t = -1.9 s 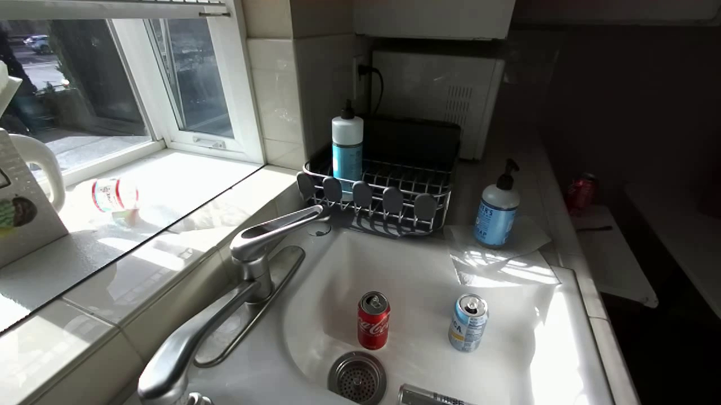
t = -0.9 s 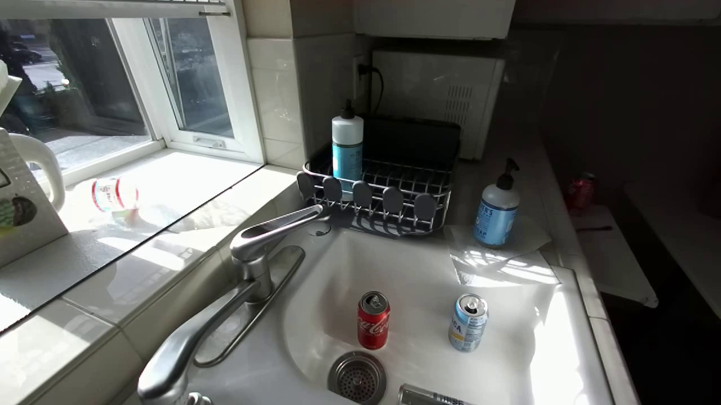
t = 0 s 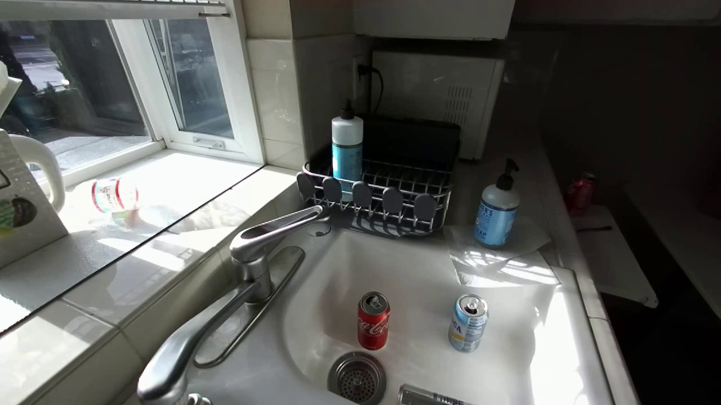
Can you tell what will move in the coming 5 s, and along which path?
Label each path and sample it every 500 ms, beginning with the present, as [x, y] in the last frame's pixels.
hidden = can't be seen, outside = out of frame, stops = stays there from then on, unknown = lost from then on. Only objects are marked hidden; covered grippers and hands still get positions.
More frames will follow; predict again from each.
white cabinet door: [615, 11] [615, 11] [615, 11] [611, 11] [607, 11] [603, 11] [603, 11] [602, 11] [600, 11] [595, 11] [583, 11]

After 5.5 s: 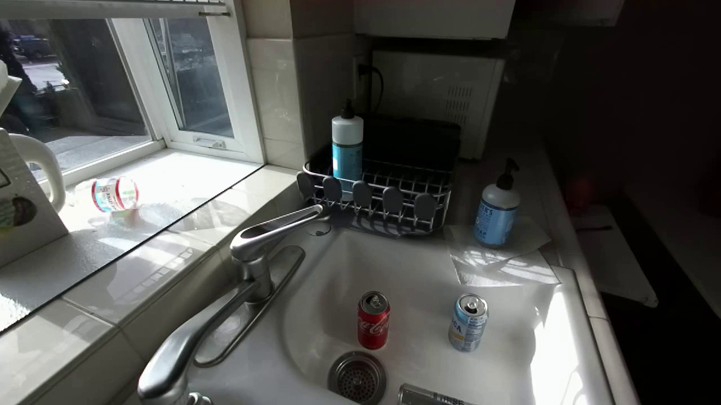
white cabinet door: [568, 11] [551, 11] [536, 11] [525, 11] stops

